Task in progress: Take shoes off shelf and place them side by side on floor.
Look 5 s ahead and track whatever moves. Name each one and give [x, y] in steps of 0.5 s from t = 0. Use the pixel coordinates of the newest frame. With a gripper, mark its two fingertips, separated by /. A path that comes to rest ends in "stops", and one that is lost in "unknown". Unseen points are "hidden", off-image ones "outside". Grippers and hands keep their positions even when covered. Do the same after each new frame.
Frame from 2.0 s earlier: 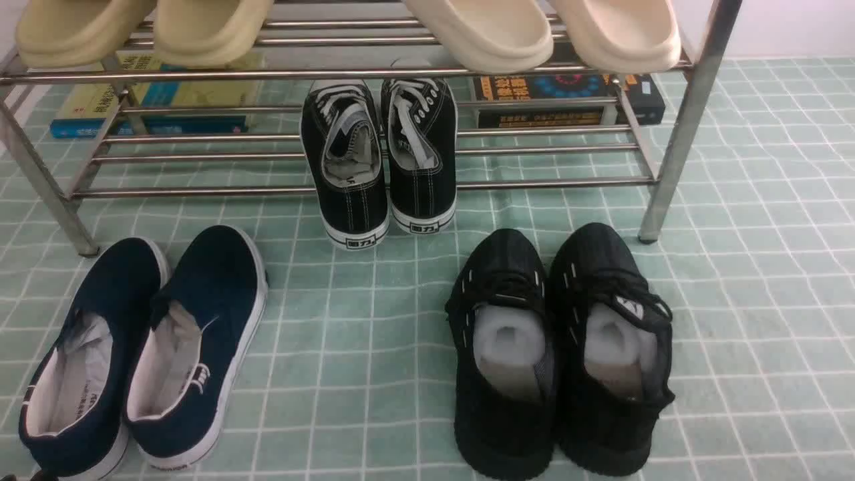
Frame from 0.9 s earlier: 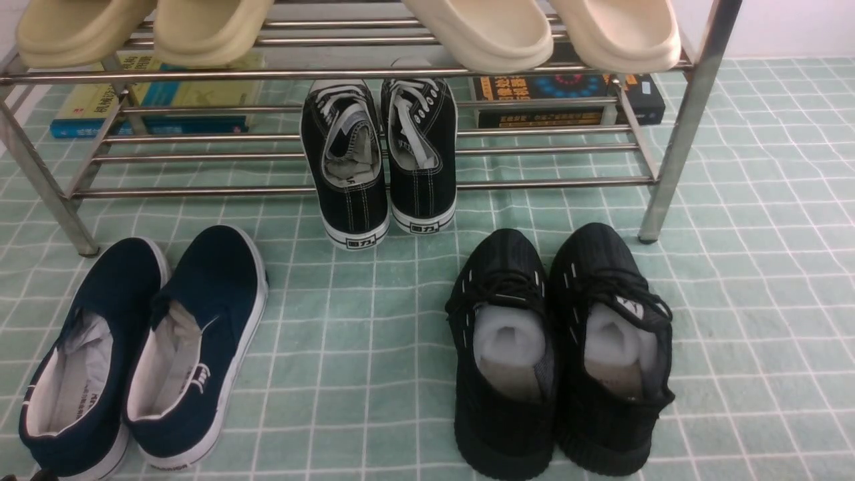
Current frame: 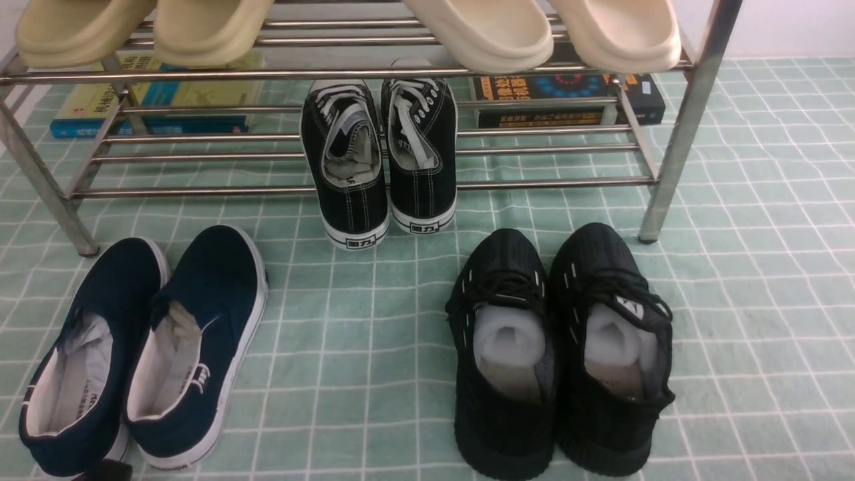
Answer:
black canvas sneaker with white laces: [346, 159] [346, 159] [346, 159] [346, 159] [346, 159] [347, 160] [327, 187] [288, 269] [277, 305] [284, 303] [287, 283]
robot's left gripper: outside/[116, 478] [59, 410]/[59, 408] [120, 310]/[135, 301] [243, 219]/[282, 202] [297, 178]/[330, 161] [320, 190]/[346, 175] [291, 193]/[291, 193] [219, 239]/[220, 238] [239, 324]/[240, 324] [238, 316]/[239, 316] [245, 314]/[246, 314]

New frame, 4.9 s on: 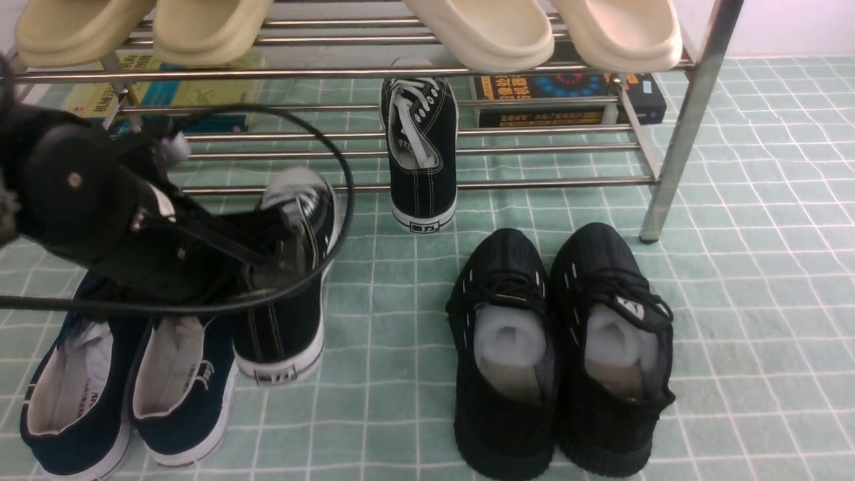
black canvas sneaker with white laces: [286, 278] [293, 303] [295, 313] [295, 313] [305, 322] [316, 333] [321, 340] [314, 340] [304, 340] [304, 347] [305, 350]
robot's left gripper: [242, 295]/[243, 295] [255, 340]/[268, 335] [221, 306]/[257, 292] [250, 338]/[283, 329] [266, 343]/[269, 342] [252, 354]/[255, 353] [301, 352]/[304, 351] [290, 343]/[293, 342] [275, 339]/[279, 339] [247, 320]/[282, 316] [96, 268]/[98, 268]
robot's right gripper: outside outside outside outside outside outside outside outside outside [851, 403]/outside [711, 387]/[712, 387]

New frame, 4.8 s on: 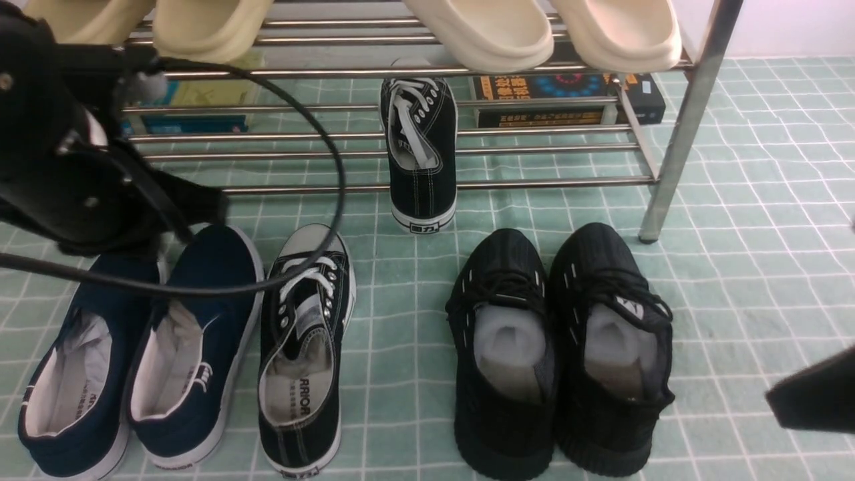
black canvas sneaker with white laces: [421, 150] [421, 150] [421, 150] [421, 150] [417, 183] [411, 234] [409, 267] [413, 285] [407, 304] [401, 315] [397, 326]
robot's left gripper: [155, 247]/[174, 247] [24, 301]/[26, 301] [23, 312]/[26, 312] [23, 312]/[26, 312] [22, 312]/[27, 311] [23, 304]/[29, 303] [22, 304]/[30, 302] [22, 303]/[31, 301] [27, 304]/[37, 301] stops
robot's right gripper: [784, 417]/[793, 410] [515, 354]/[518, 352] [361, 192]/[394, 172] [374, 167]/[406, 145] [410, 185]/[411, 184] [372, 238]/[375, 237] [378, 279]/[380, 277] [375, 303]/[378, 301] [355, 327]/[359, 326] [351, 334]/[356, 332] [310, 358]/[348, 344]

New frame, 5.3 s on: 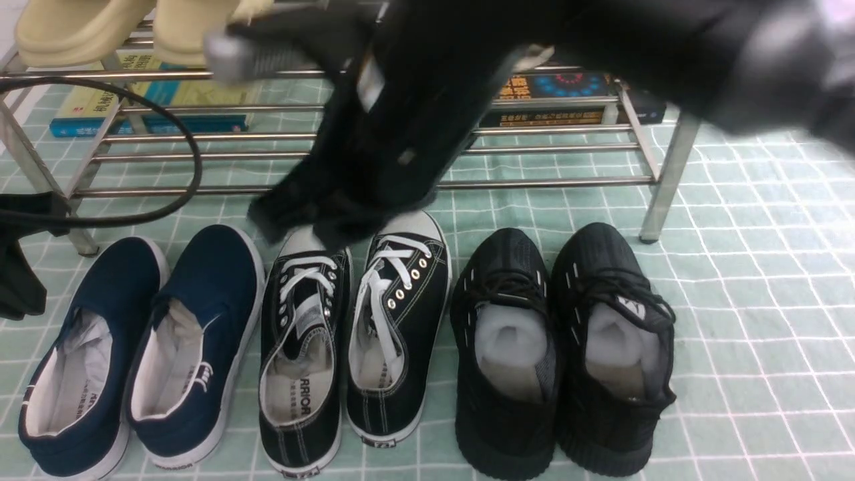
robot's left gripper: [26, 305]/[39, 302] [25, 306]/[39, 303] [8, 307]/[24, 304] outside outside outside outside outside outside outside [99, 400]/[100, 400]
robot's right gripper: [318, 246]/[345, 233] [788, 150]/[788, 150] [809, 367]/[809, 367] [786, 375]/[787, 373] [786, 376]/[787, 373] [784, 421]/[787, 417] outside outside outside stops

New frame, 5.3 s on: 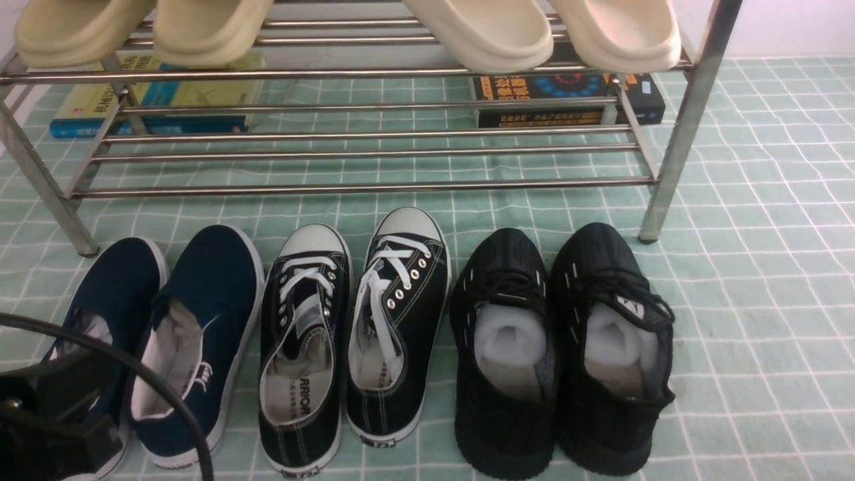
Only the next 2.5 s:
robot's left gripper: [100, 364]/[102, 364] [89, 373]/[93, 373] outside outside outside outside

